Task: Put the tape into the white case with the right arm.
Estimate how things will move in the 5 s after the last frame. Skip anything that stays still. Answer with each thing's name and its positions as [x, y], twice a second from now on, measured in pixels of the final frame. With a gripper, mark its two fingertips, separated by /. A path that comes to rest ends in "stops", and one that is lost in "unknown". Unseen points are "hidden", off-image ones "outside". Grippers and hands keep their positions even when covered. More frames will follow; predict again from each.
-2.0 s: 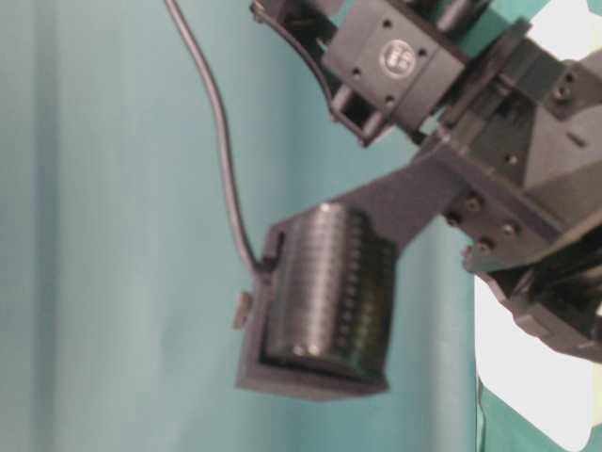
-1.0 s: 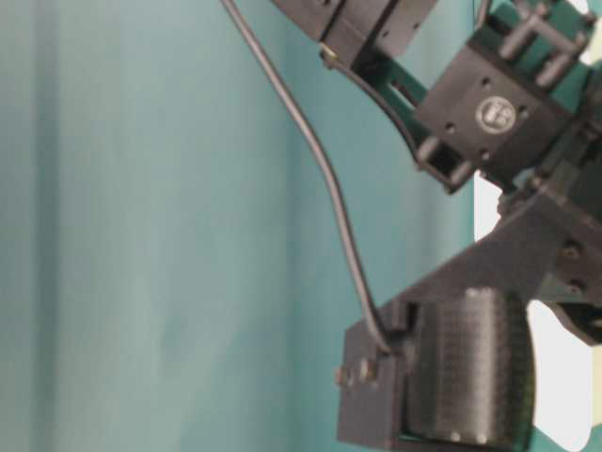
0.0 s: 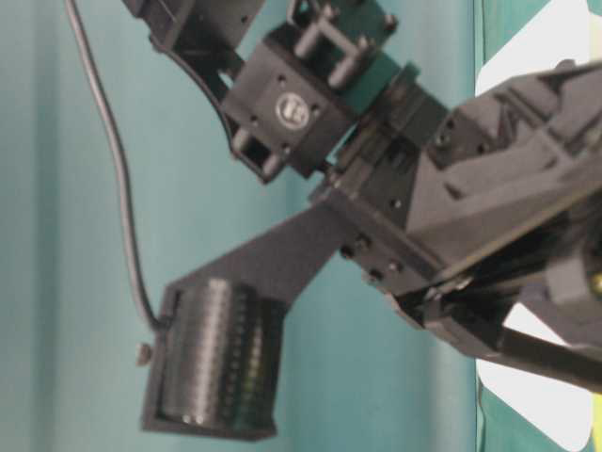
yellow tape roll: [600, 419] [539, 373] [478, 326] [482, 308] [516, 309] [544, 309] stops
robot's right gripper: outside [581, 378]/[568, 373] [500, 341]/[493, 336] [500, 325]/[493, 320] [505, 330]/[491, 319] [521, 340]/[480, 308] [512, 200]/[470, 186] [519, 45]/[476, 50] outside outside outside

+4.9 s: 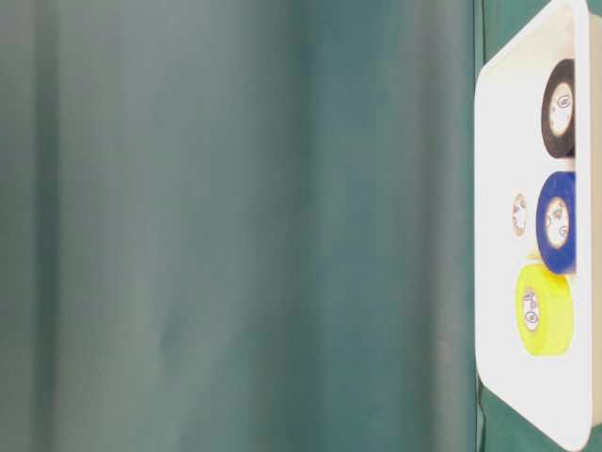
robot's right gripper: outside outside outside outside/[578, 6] outside outside outside outside outside outside outside

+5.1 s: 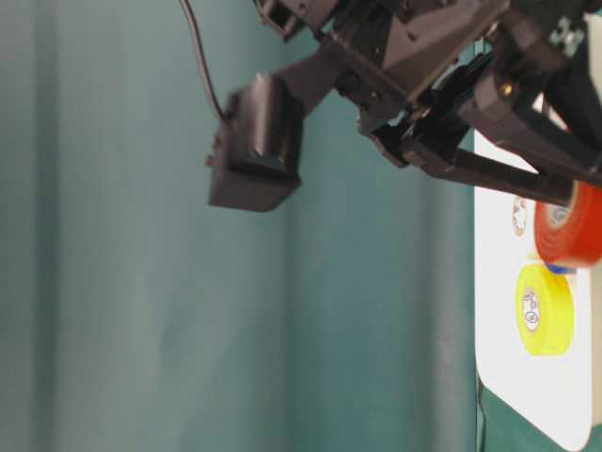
red tape roll: [577, 206] [510, 158] [486, 130] [488, 122] [516, 121] [531, 127] stops
robot's right gripper: outside [522, 147]/[515, 145] [500, 135]/[494, 133] [506, 124]/[501, 123] [524, 128]/[485, 113] [541, 97]/[500, 86] outside outside outside outside outside

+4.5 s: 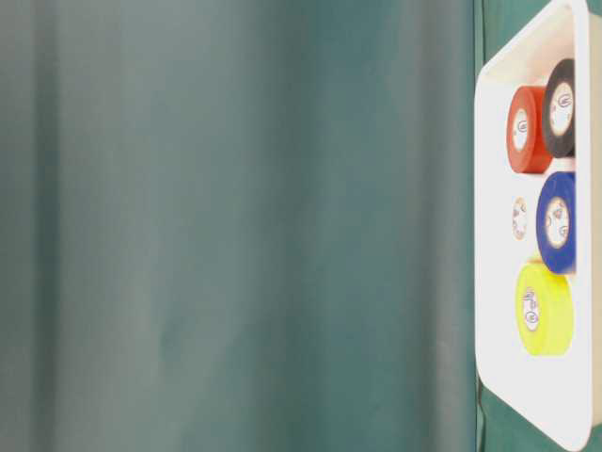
green tape roll: hidden hidden hidden hidden hidden hidden hidden hidden hidden [600, 410] [579, 388]
robot's right gripper: outside outside outside outside outside outside outside outside outside outside [523, 363]/[517, 359]

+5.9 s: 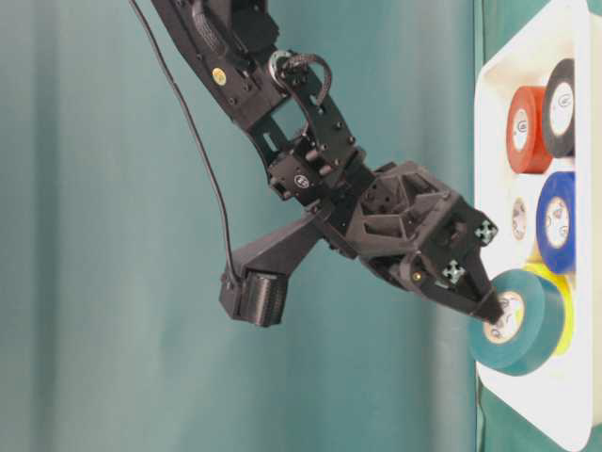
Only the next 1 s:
green tape roll: [516, 322] [561, 335] [563, 335]
robot's right gripper: [496, 319]/[491, 315] [512, 331]/[476, 303] [515, 294]/[473, 266]

